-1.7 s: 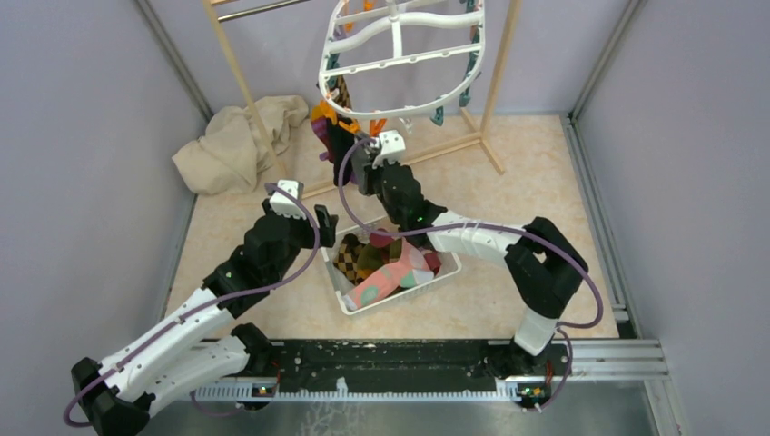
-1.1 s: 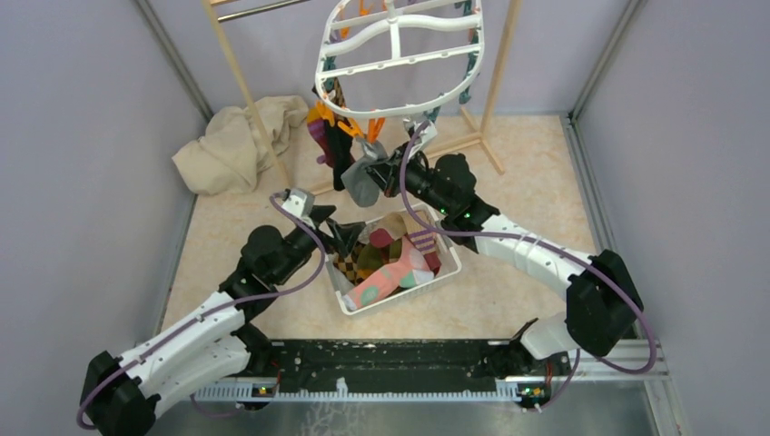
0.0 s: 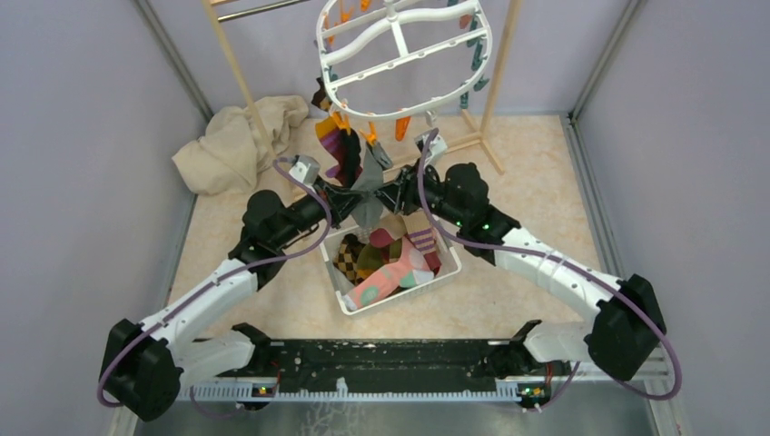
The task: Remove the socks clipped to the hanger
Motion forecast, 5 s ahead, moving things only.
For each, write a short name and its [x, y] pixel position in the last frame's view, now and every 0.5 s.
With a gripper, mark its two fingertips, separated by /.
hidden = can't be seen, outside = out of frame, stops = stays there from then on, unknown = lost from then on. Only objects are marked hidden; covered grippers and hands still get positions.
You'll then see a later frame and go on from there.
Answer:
purple and orange sock: [331, 148] [330, 145] [329, 142] [329, 142] [330, 142] [331, 142] [332, 142] [334, 141] [337, 140] [342, 139] [343, 137]
black sock: [350, 158] [348, 155] [345, 152] [347, 152] [349, 153] [350, 152] [350, 152] [352, 150] [355, 149] [358, 146] [359, 143]
brown argyle sock: [324, 99] [324, 98] [325, 98] [324, 97] [324, 96] [324, 96] [324, 96] [327, 99] [331, 101] [336, 100] [341, 99]
robot's right gripper: [371, 191]/[380, 186] [384, 180]/[401, 171] [354, 163]/[369, 154] [345, 143]/[361, 134] [351, 140]/[372, 129] [352, 138]/[376, 127] [355, 126]/[380, 115] [353, 125]/[375, 116] [360, 118]/[365, 116] [346, 124]/[381, 109] [350, 116]/[384, 103]

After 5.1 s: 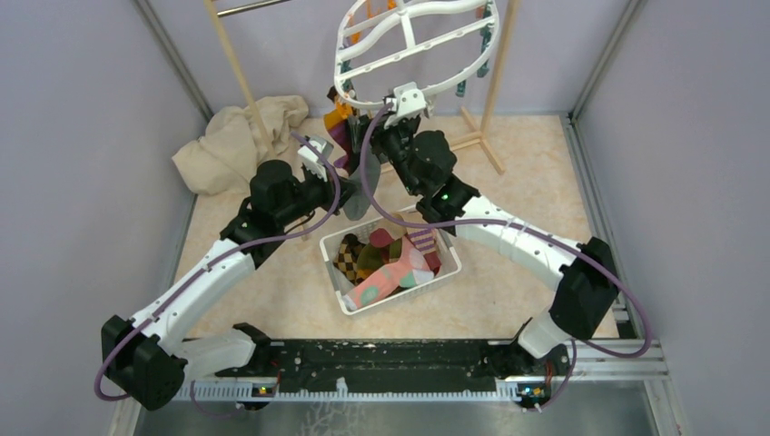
grey sock: [363, 184] [364, 184] [363, 184] [365, 184] [367, 183] [367, 180] [368, 175] stops
white clip hanger: [416, 43] [415, 43] [413, 45] [420, 43] [428, 42] [429, 40] [429, 38] [441, 35] [450, 35] [443, 37] [436, 38]
purple and orange sock: [342, 136] [340, 134] [332, 128] [337, 119] [343, 111] [344, 112] [345, 113] [358, 116] [367, 120] [365, 125] [360, 122]
black sock: [359, 142] [355, 143] [344, 142] [347, 140] [350, 137] [353, 135] [355, 133] [370, 137] [381, 138] [374, 134] [365, 136]
brown argyle sock: [343, 99] [345, 95] [349, 88] [362, 85] [376, 82] [376, 79] [371, 76] [373, 79] [371, 81] [366, 79] [369, 75]
robot's right gripper: [350, 113]/[384, 101] [345, 119]/[379, 104] [344, 121]/[368, 110] [338, 119]/[368, 105] [340, 115]/[368, 105] [354, 107]/[368, 103] [361, 102]/[365, 101] [360, 102]/[388, 96] [381, 116]/[411, 112] [380, 117]/[412, 116] [370, 138]/[403, 136]

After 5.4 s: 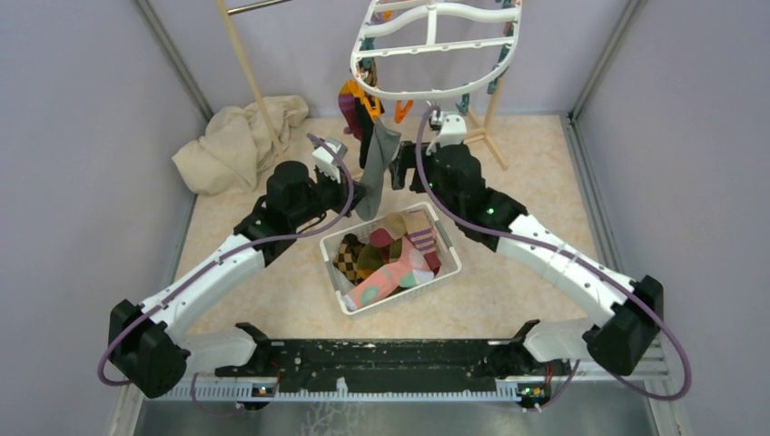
grey sock: [377, 170] [377, 172] [375, 175] [373, 176] [374, 176] [374, 176] [374, 176] [372, 176] [369, 182] [370, 194] [380, 208]
purple and orange sock: [353, 113] [356, 120] [356, 120] [358, 120] [359, 120] [355, 119] [355, 119] [355, 118] [361, 119] [371, 125] [375, 130]
black sock: [365, 134] [365, 134] [363, 135] hidden hidden hidden hidden hidden hidden [374, 135] [384, 139]
robot's right gripper: [390, 164]/[422, 160] [370, 109]/[393, 107] [338, 120]/[363, 116] [346, 117]/[378, 112] [355, 111]/[387, 106] [359, 111]/[390, 108] [354, 102]/[386, 100] [357, 101]/[378, 101] [366, 105]/[373, 105] [362, 96]/[396, 98] [381, 121]/[418, 122]

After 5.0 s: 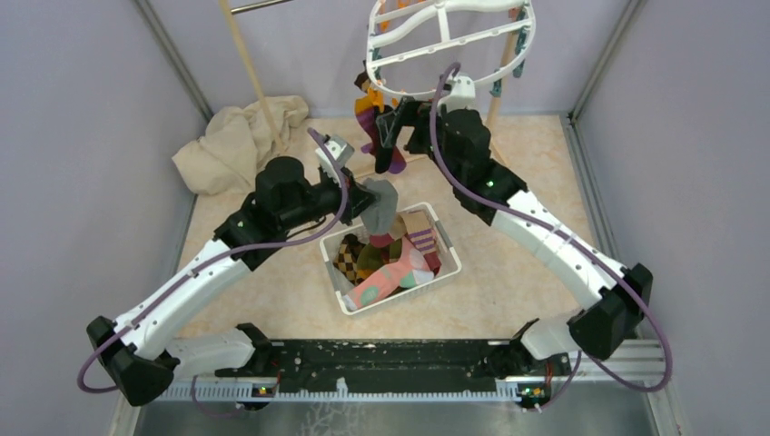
grey sock: [379, 206] [395, 237] [405, 241] stops
white clip hanger: [450, 35] [442, 36] [446, 36] [445, 36] [447, 36] [446, 37] [442, 39] [428, 41] [406, 47] stops
purple and orange sock: [375, 130] [364, 127] [376, 129] [366, 129] [372, 133] [373, 134] [372, 136] [365, 138] [346, 149] [350, 153] [342, 146]
black sock: [385, 140] [374, 136] [385, 139] [374, 136] [382, 140] [381, 142] [378, 145] [373, 150] [364, 157] [365, 160] [353, 153]
brown argyle sock: [368, 82] [361, 79] [366, 81] [363, 78] [364, 82] [367, 83] [366, 84] [349, 86] [328, 96] [328, 98] [326, 91]
robot's left gripper: [380, 196]/[380, 196] [399, 230]/[399, 230] [398, 236]/[416, 249] [378, 215]/[402, 232] [343, 187]/[373, 195] [340, 184]/[369, 190] [339, 183]/[368, 189] [339, 182]/[368, 189] [341, 183]/[370, 190] [345, 184]/[370, 191] [352, 184]/[361, 187]
robot's right gripper: [380, 118]/[416, 120] [405, 162]/[441, 161] [416, 169]/[453, 168] [452, 109]/[492, 116] [471, 71]/[489, 94] [471, 57]/[479, 76] [469, 65]/[470, 69] [461, 63]/[462, 67] [452, 61]/[451, 66] [453, 58]/[452, 62] [450, 63]/[450, 87]

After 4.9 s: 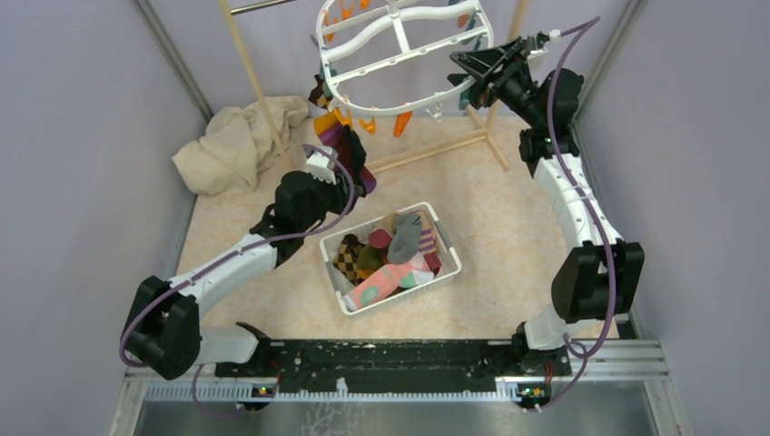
white clip hanger: [404, 48] [403, 48] [405, 45] [402, 43] [402, 45] [403, 47] [403, 47] [402, 48] [396, 47] [386, 44] [384, 47]
purple and orange sock: [343, 151] [339, 136] [332, 131] [330, 114] [334, 102] [338, 90] [342, 97] [339, 100] [333, 97] [323, 97] [312, 117]
black sock: [356, 158] [343, 142] [333, 132] [326, 116] [329, 104] [331, 91] [333, 95] [330, 100] [323, 103] [315, 101] [314, 122]
brown argyle sock: [322, 93] [333, 87] [342, 85] [359, 75] [369, 71] [379, 67] [386, 80] [376, 80] [365, 69] [353, 71] [333, 86]
robot's left gripper: [352, 185]/[362, 188] [343, 181]/[367, 187] [328, 173]/[355, 177] [335, 169]/[335, 169] [310, 170]/[334, 174] [316, 159]/[343, 162] [328, 156]/[356, 162] [320, 156]/[351, 162] [316, 164]/[348, 171] stops
robot's right gripper: [452, 55]/[449, 75] [448, 109]/[461, 126] [444, 134]/[459, 147] [444, 139]/[460, 151] [445, 146]/[463, 154] [443, 155]/[460, 164] [439, 162]/[455, 169] [450, 128]/[476, 114] [429, 65]/[442, 76] [423, 59]/[432, 71] [445, 50]/[452, 61]

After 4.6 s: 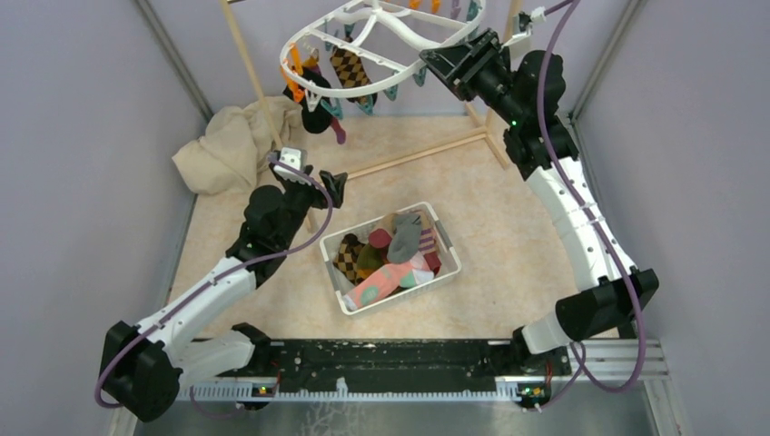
purple and orange sock: [320, 98] [309, 125] [351, 164] [360, 149] [345, 162] [356, 160] [370, 160] [377, 163] [379, 166] [387, 172] [378, 170]
black sock: [313, 100] [314, 131] [369, 172] [380, 158] [371, 153] [366, 146] [387, 160] [400, 165] [408, 157] [404, 163] [397, 150]
brown argyle sock: [350, 73] [326, 90] [326, 132] [324, 116] [317, 113] [312, 99] [318, 122] [322, 139] [343, 147] [327, 139] [340, 149]
robot's left gripper: [314, 166]/[346, 173] [312, 167]/[344, 174] [310, 174]/[343, 181] [323, 174]/[355, 182] [337, 149]/[369, 159] [363, 146]/[364, 146] [387, 155]/[388, 156] [385, 153]/[387, 154] [390, 158]/[392, 159] [398, 166]/[400, 167] [382, 165]/[384, 166]
robot's right gripper: [423, 54]/[429, 63] [461, 43]/[467, 54] [509, 29]/[516, 48] [512, 64]/[523, 81] [495, 99]/[507, 112] [490, 109]/[502, 121] [487, 113]/[503, 120] [452, 96]/[458, 97] [433, 102]/[441, 102] [415, 128]/[430, 123] [407, 131]/[424, 126]

